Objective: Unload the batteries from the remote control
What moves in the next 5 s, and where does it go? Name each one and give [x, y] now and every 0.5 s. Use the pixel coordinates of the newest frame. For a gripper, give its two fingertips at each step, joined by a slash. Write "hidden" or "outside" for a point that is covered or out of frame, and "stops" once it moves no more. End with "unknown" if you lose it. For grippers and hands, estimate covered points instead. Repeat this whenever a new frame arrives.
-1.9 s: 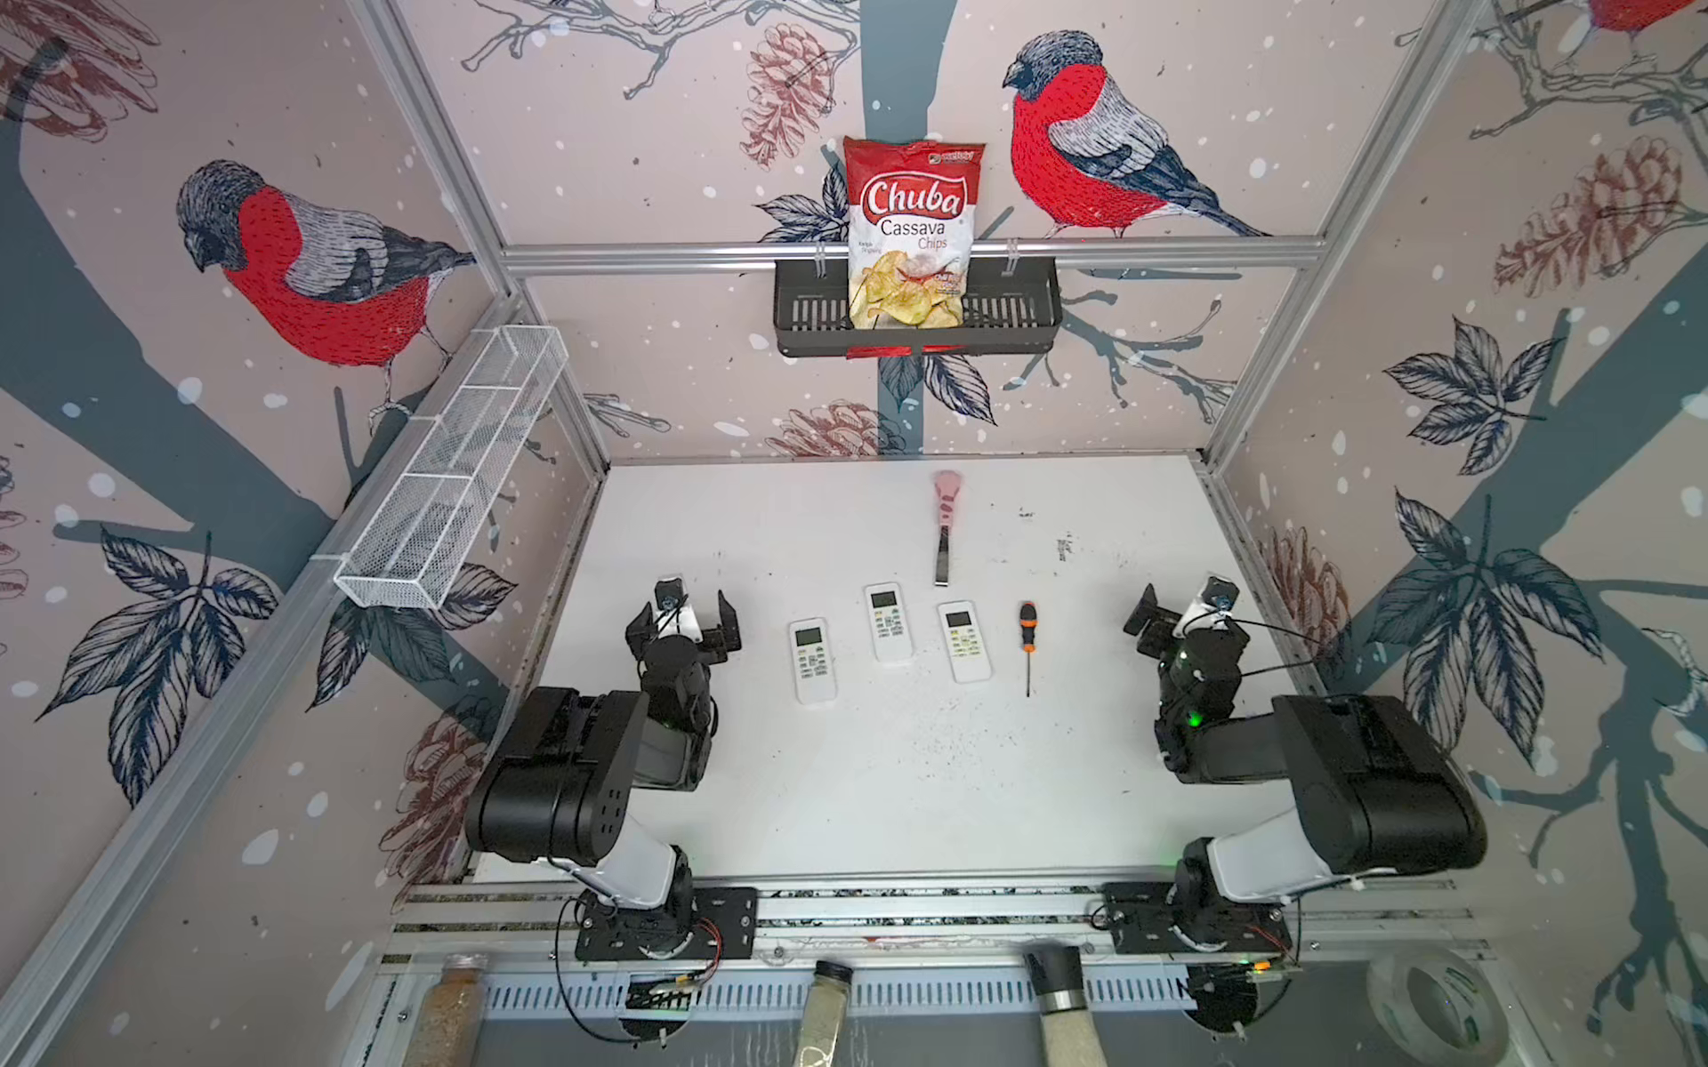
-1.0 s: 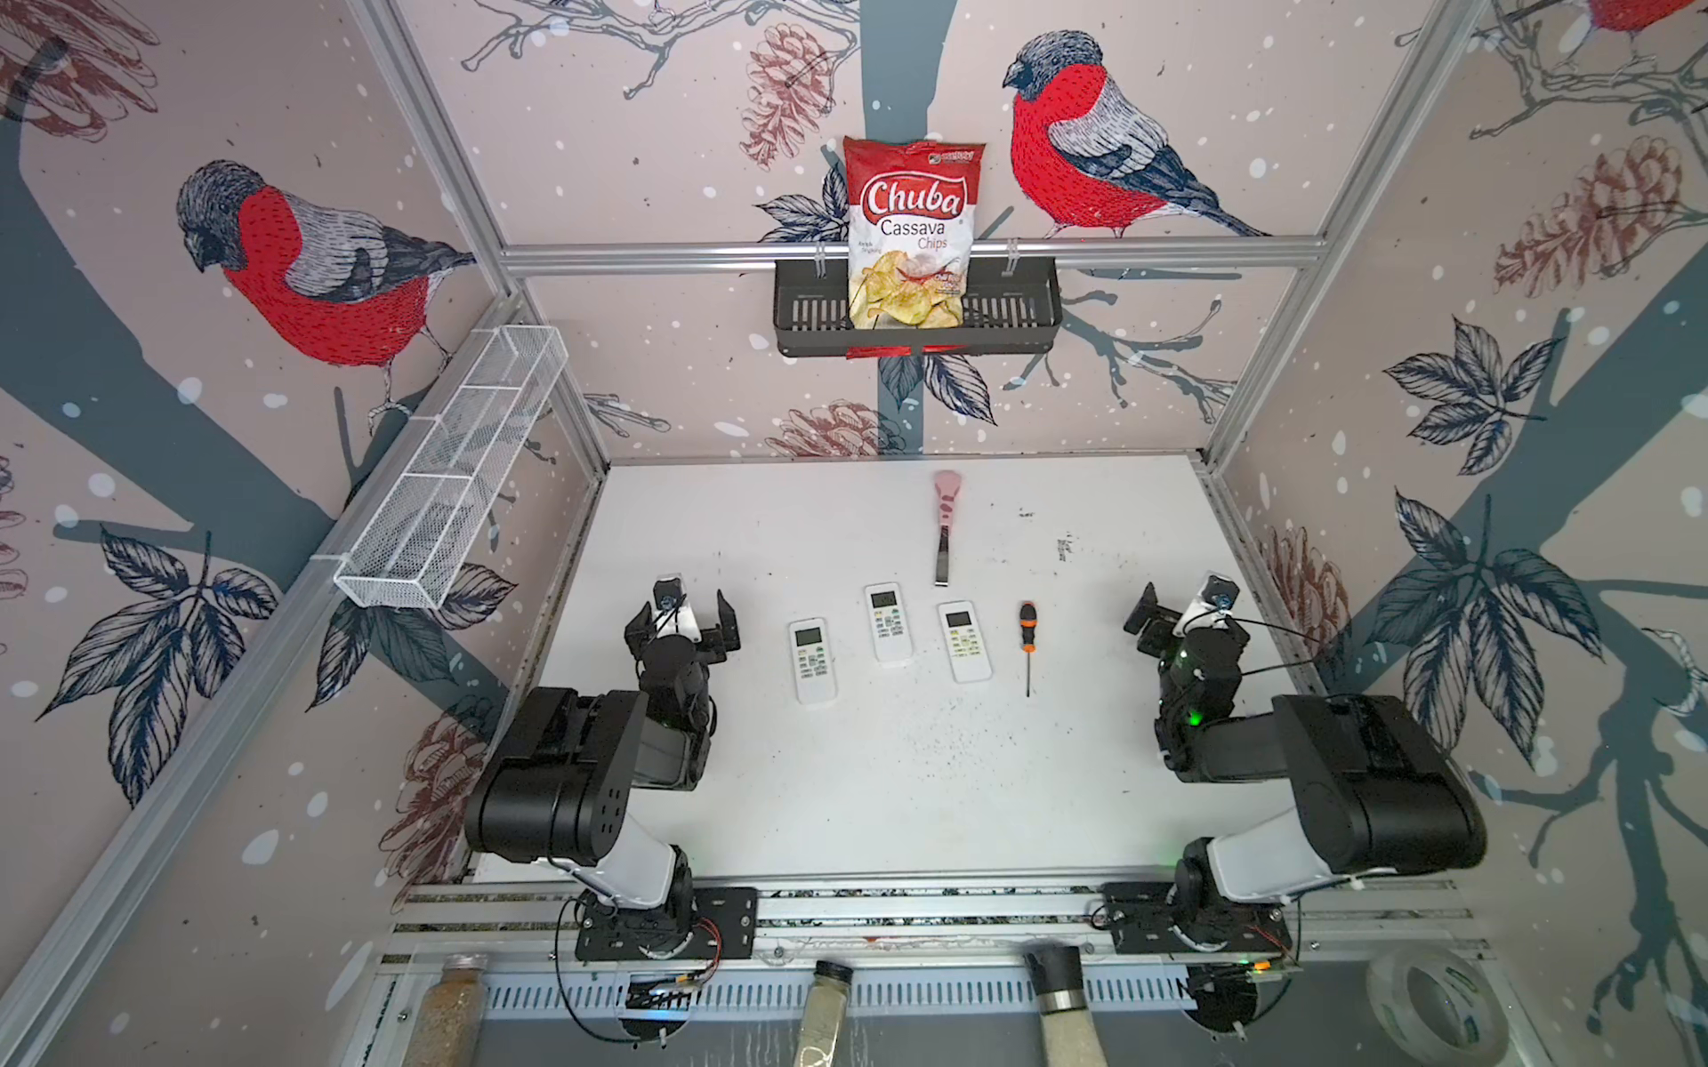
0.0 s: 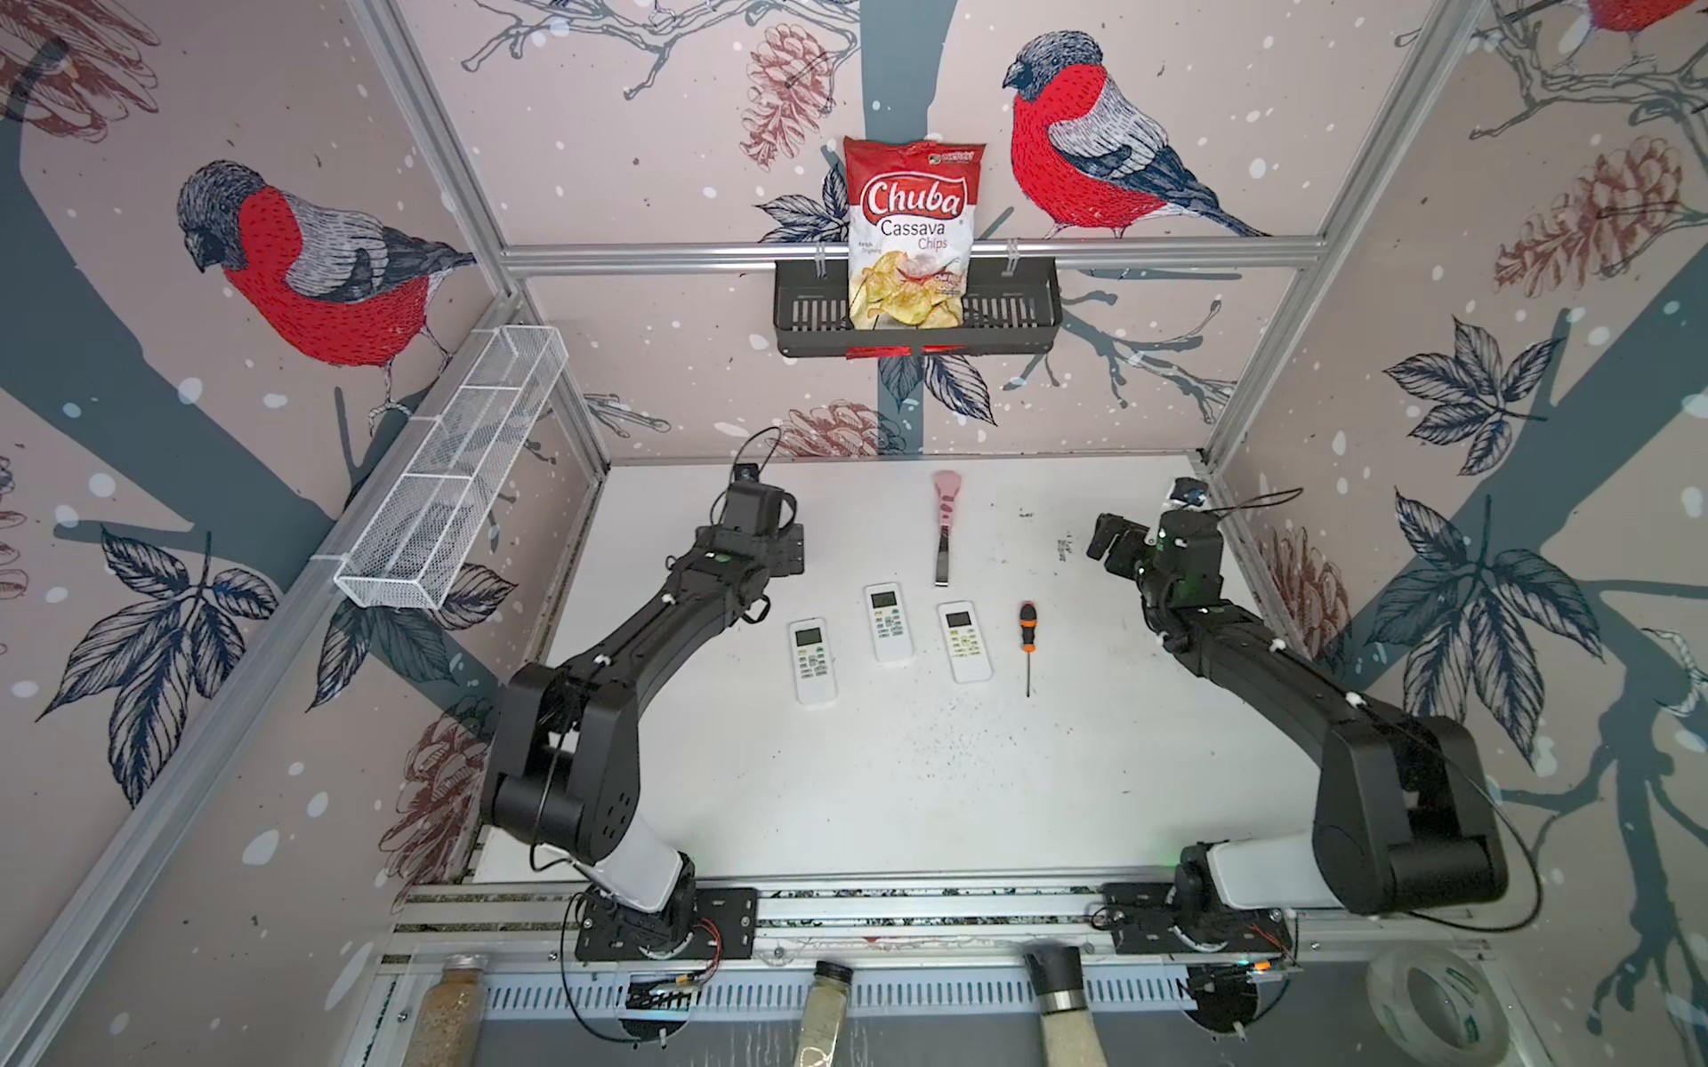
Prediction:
white remote control: [811, 659] [811, 659] [811, 659] [811, 659] [811, 659] [811, 659] [813, 661] [822, 650] [864, 611] [915, 550] [930, 508]
robot's left gripper: [722, 541]/[785, 539] [776, 628]/[831, 625] [788, 647]/[842, 637] [781, 652]/[831, 640] [794, 650]/[834, 642] [795, 647]/[835, 641] [795, 662]/[834, 657] [800, 665]/[834, 660] [854, 617]/[884, 612] [908, 551]/[926, 545] [931, 509]/[937, 503]
robot's right gripper: [1101, 519]/[1161, 539] [1062, 528]/[1118, 547] [1064, 518]/[1119, 537] [1064, 517]/[1118, 537] [1061, 519]/[1115, 538] [1060, 517]/[1114, 535] [1059, 515]/[1112, 533] [1059, 515]/[1112, 533] [1071, 498]/[1109, 515] [1056, 481]/[1066, 488] [1014, 464]/[1014, 465]

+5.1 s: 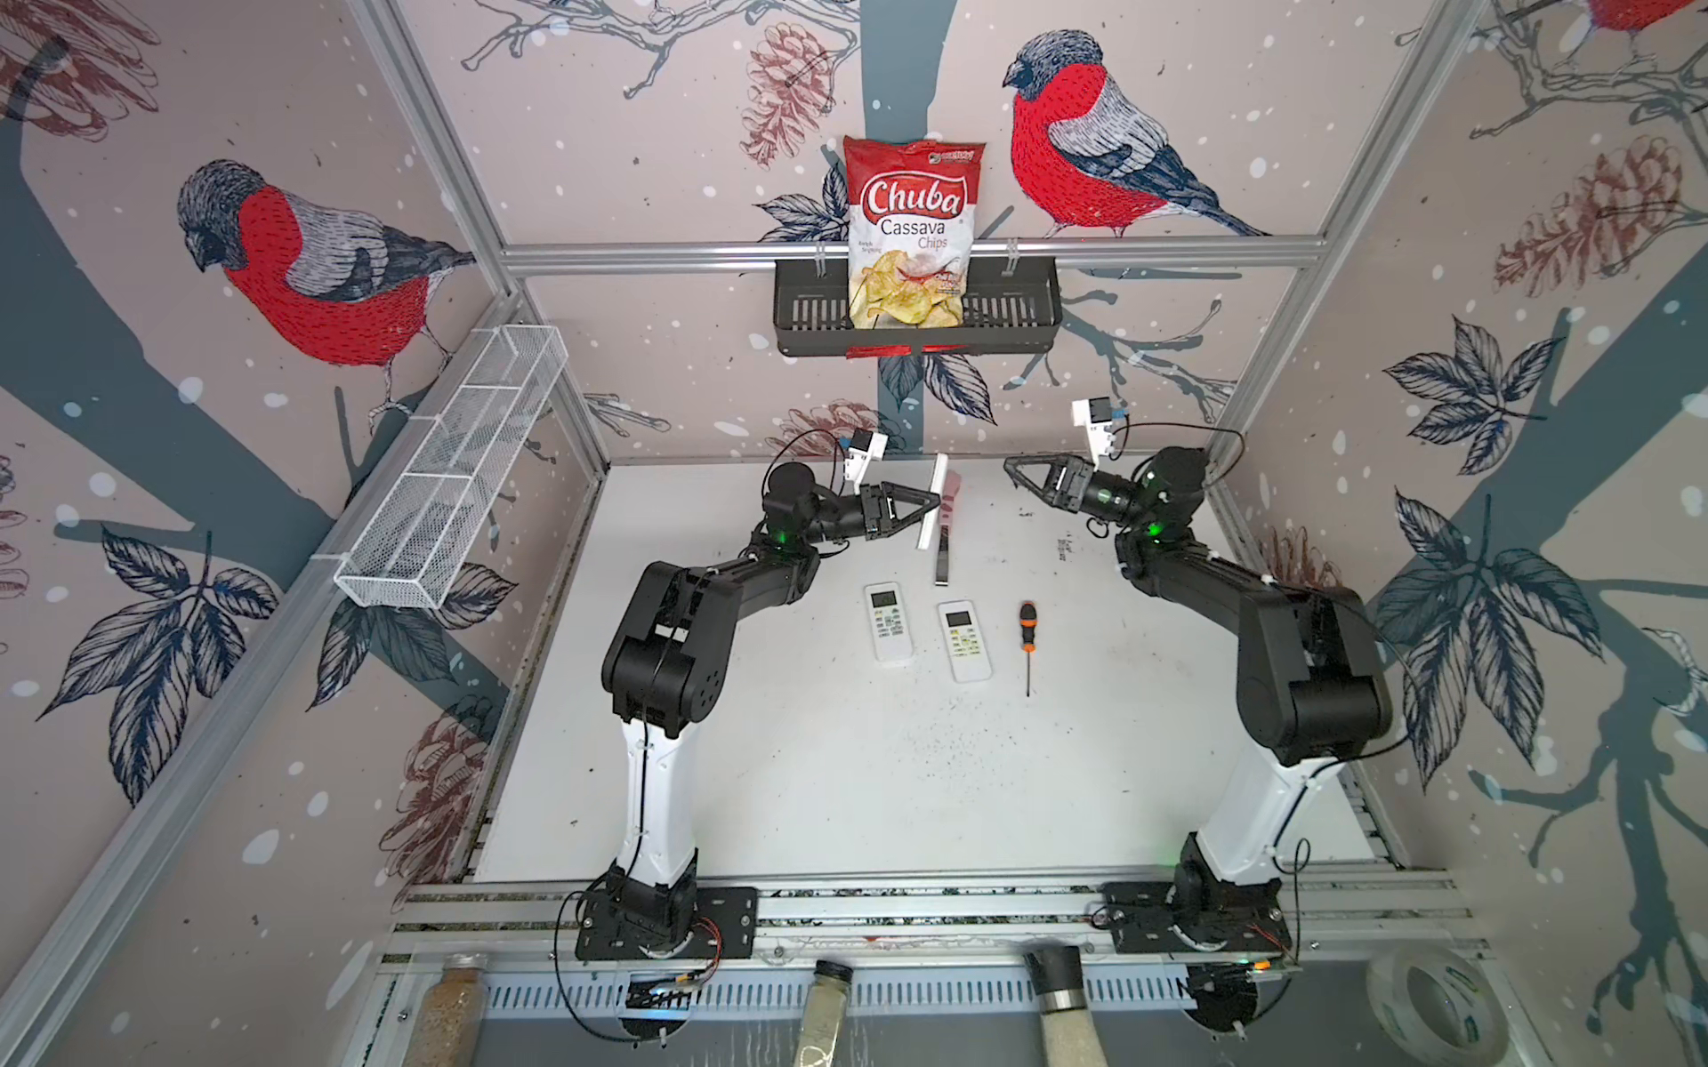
white remote control: [931, 501] [934, 501] [936, 506] [937, 509] [937, 512] [932, 510] [931, 509] [931, 509] [936, 506] [955, 493] [971, 503]
robot's left gripper: [934, 505]/[939, 499] [938, 504]/[939, 500] [941, 508]/[942, 504] [941, 513]/[942, 508] [941, 514]/[942, 510] [938, 513]/[938, 508] [937, 511]/[937, 507] [937, 511]/[936, 507] [934, 514]/[935, 505] [876, 497]/[898, 494] [885, 555]/[916, 560]
robot's right gripper: [1005, 463]/[1005, 464] [967, 467]/[969, 467] [943, 467]/[947, 469] [935, 473]/[938, 475] [935, 474]/[937, 477] [930, 479]/[934, 481] [927, 480]/[930, 483] [925, 481]/[928, 483] [929, 482]/[933, 485] [956, 456]/[963, 468] [989, 484]/[1002, 507]

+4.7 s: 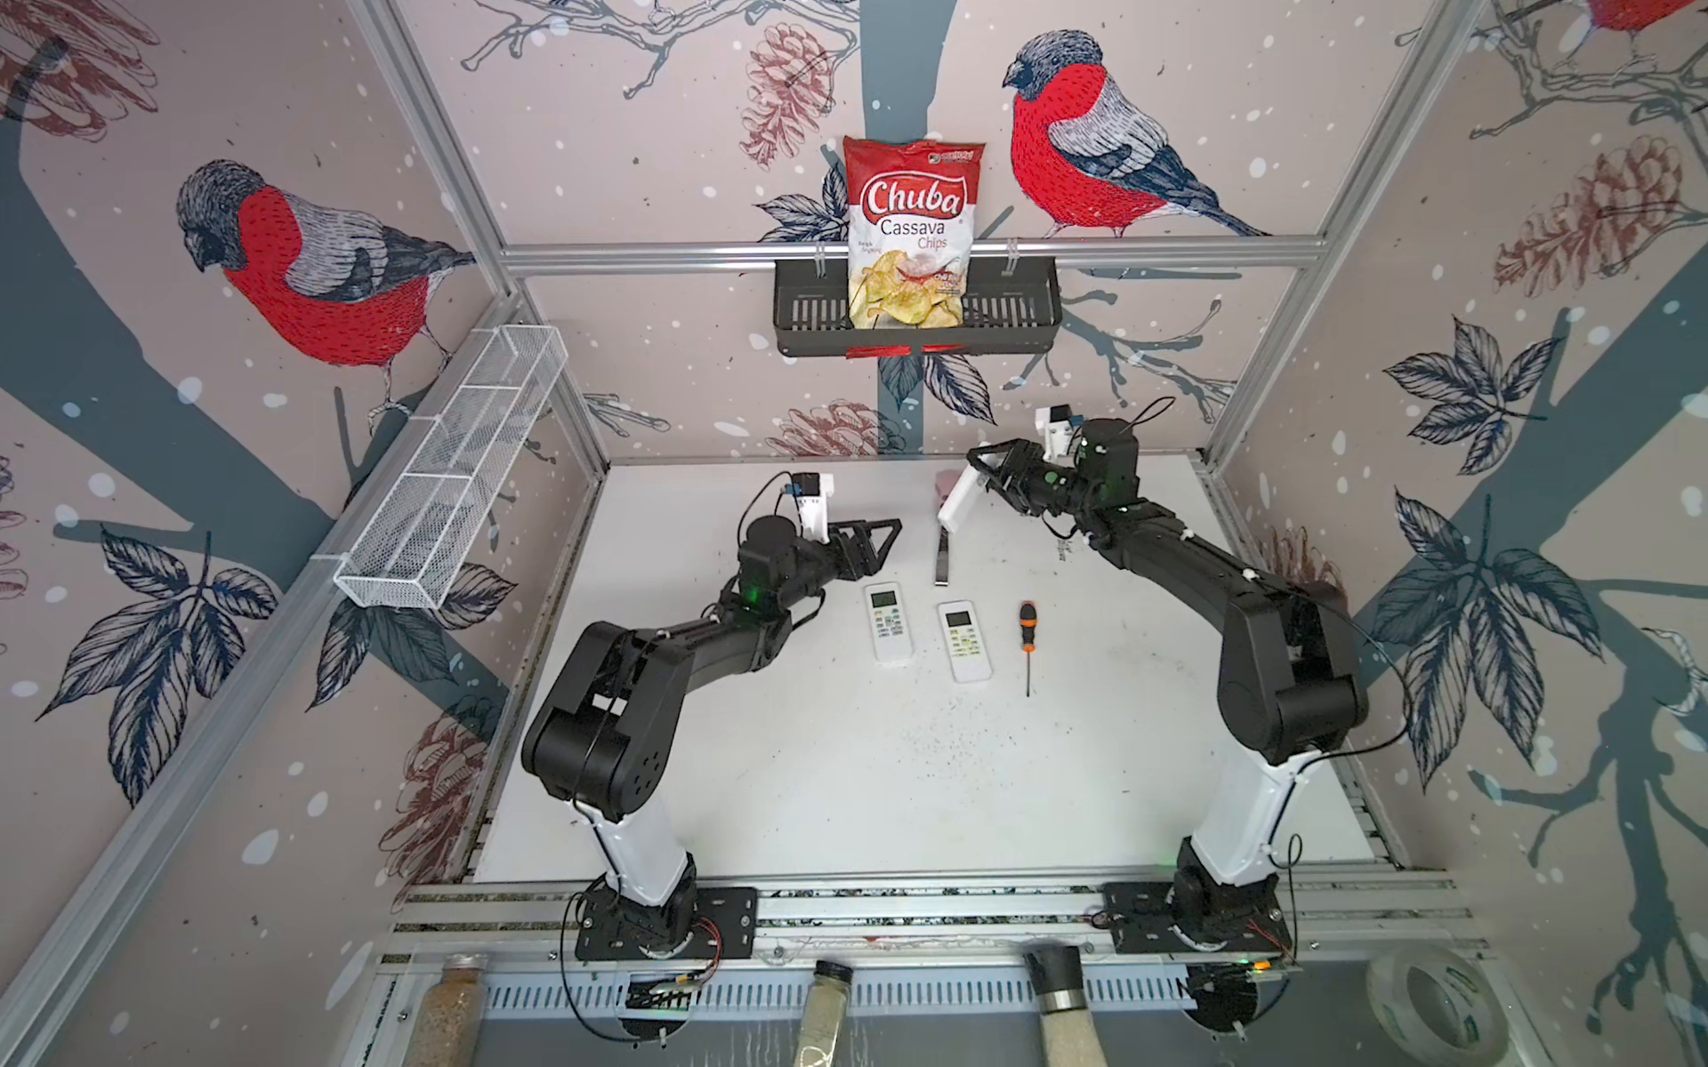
white remote control: [966, 491] [975, 512] [981, 528] [974, 528] stops
white battery cover: [953, 515] [957, 533] [959, 546] stops
robot's left gripper: [868, 525]/[900, 526] [900, 558]/[931, 564] [929, 553]/[956, 558] [943, 549]/[962, 552] [949, 544]/[964, 546] [956, 544]/[965, 545] [944, 549]/[965, 553] [928, 564]/[951, 569] [941, 559]/[962, 565] [948, 555]/[967, 561] [930, 562]/[957, 567]
robot's right gripper: [972, 455]/[983, 472] [991, 493]/[1005, 518] [983, 501]/[999, 525] [978, 494]/[995, 518] [974, 492]/[991, 515] [975, 488]/[992, 510] [970, 490]/[987, 512] stops

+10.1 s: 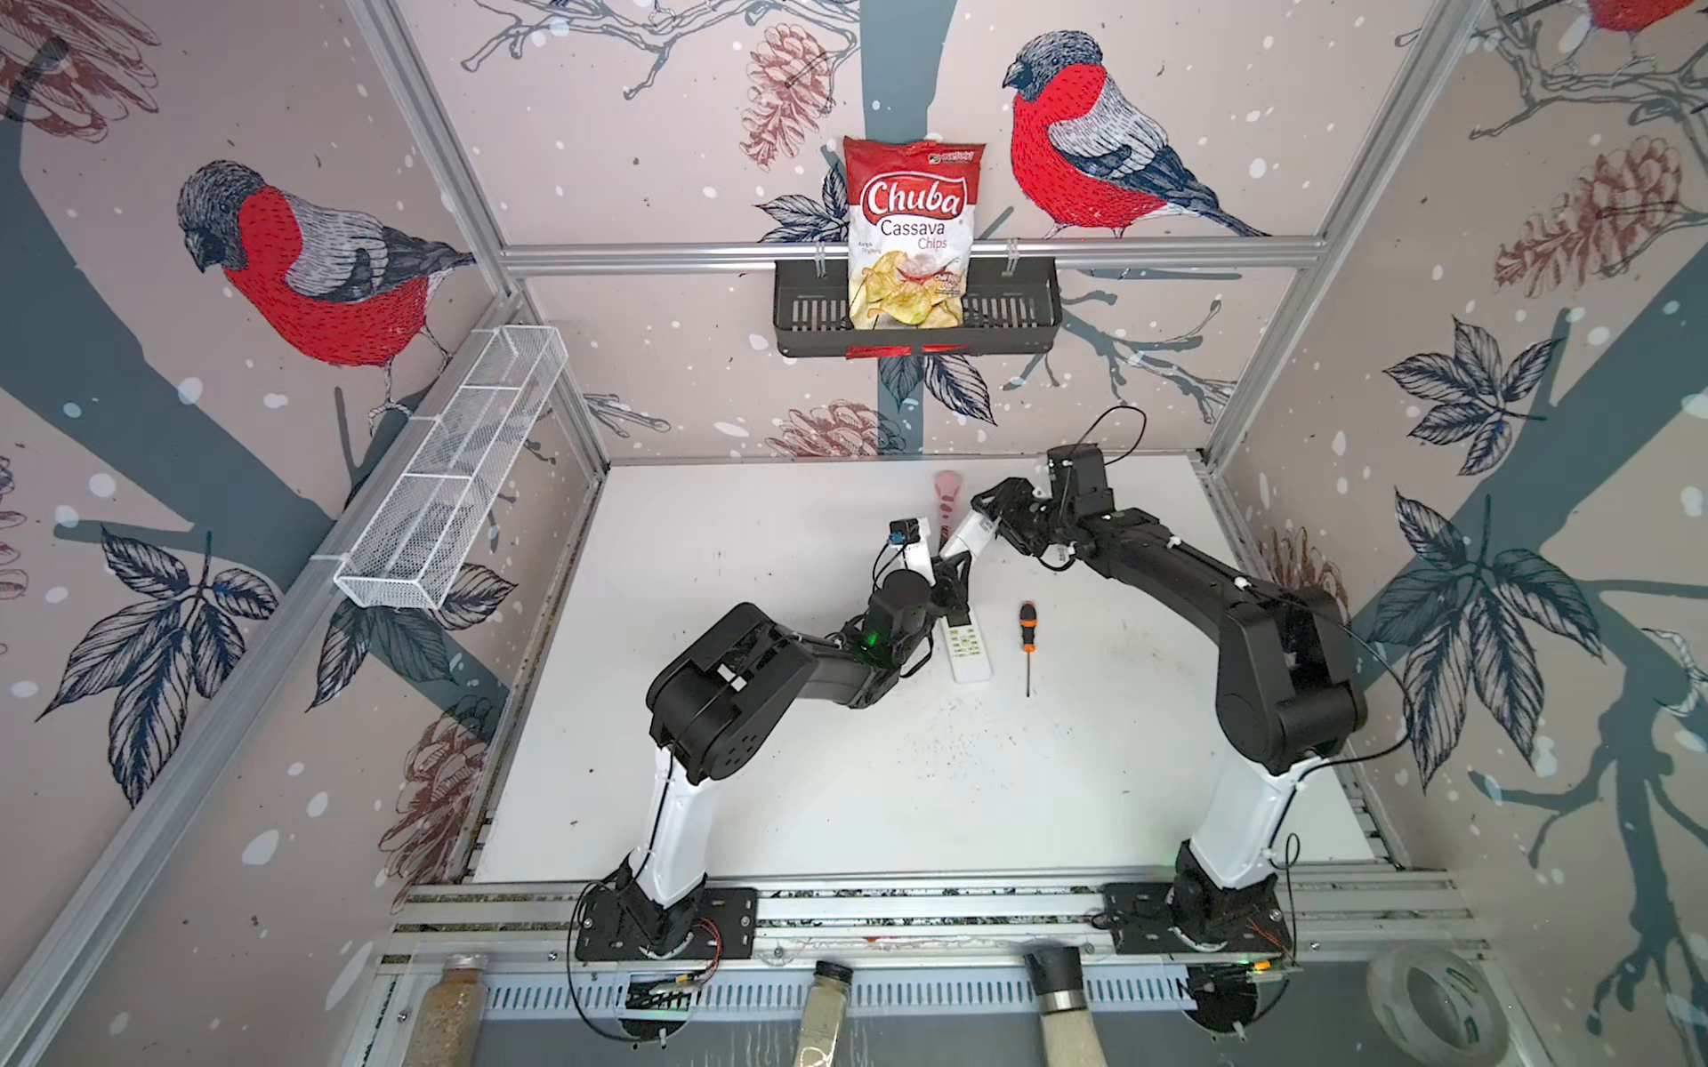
white remote control: [971, 533] [974, 536] [974, 536] [976, 536] [978, 538] [981, 537] [990, 539] [990, 546] [965, 572] [895, 624] [854, 661]
white battery cover: [955, 555] [958, 558] [958, 558] [960, 559] [962, 563] [962, 569] hidden hidden [843, 603] hidden hidden
robot's left gripper: [954, 555]/[969, 555] [950, 571]/[968, 572] [959, 570]/[968, 571] [962, 562]/[972, 563] [976, 563]/[982, 563] [987, 563]/[992, 564] [907, 527]/[913, 527] [835, 583]/[843, 582] [795, 591]/[839, 589] [705, 575]/[766, 550] [688, 593]/[749, 564]
robot's right gripper: [974, 500]/[992, 521] [979, 501]/[997, 522] [979, 503]/[997, 524] [979, 504]/[997, 525] [980, 504]/[998, 525] [982, 509]/[1000, 530] [981, 505]/[1003, 522] [982, 514]/[1010, 523] [950, 546]/[980, 549] [851, 605]/[882, 595] [819, 651]/[848, 634]

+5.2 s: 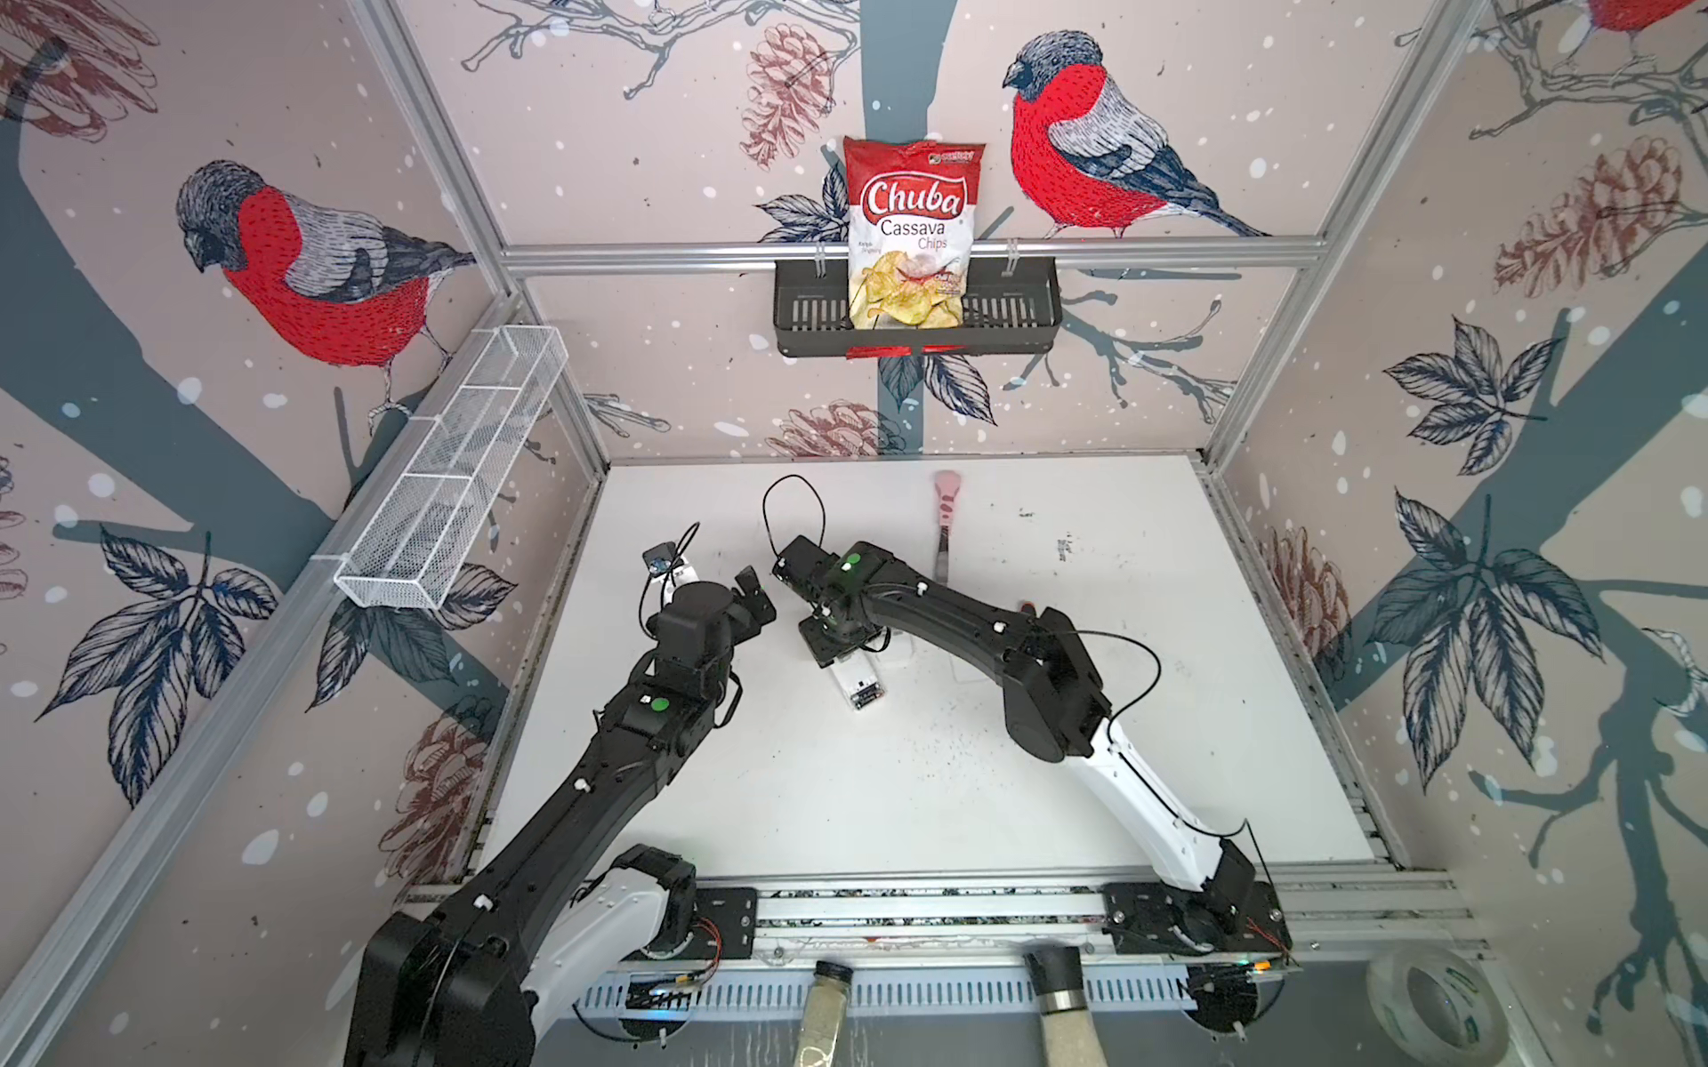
orange and black screwdriver: [1028, 646] [1028, 646] hidden [1028, 646] [1028, 646] [1026, 643] [1025, 630] [1025, 600] [996, 544] [978, 540] [967, 541]
robot's left gripper: [688, 599]/[749, 571] [688, 598]/[749, 570] [690, 591]/[752, 565] [753, 566]/[816, 552] [860, 567]/[919, 568] [878, 580]/[936, 584] [880, 586]/[939, 592] [911, 584]/[955, 598] [940, 569]/[982, 586] [953, 547]/[981, 556] [949, 546]/[965, 550]
robot's right gripper: [819, 654]/[848, 638] [821, 654]/[849, 638] [810, 631]/[848, 610] [922, 578]/[955, 573] [1036, 612]/[1072, 614] [1021, 612]/[1050, 615] [1020, 616]/[1032, 618] [1018, 570]/[1031, 574] [994, 504]/[1005, 512] [978, 495]/[988, 503] [971, 504]/[980, 512]

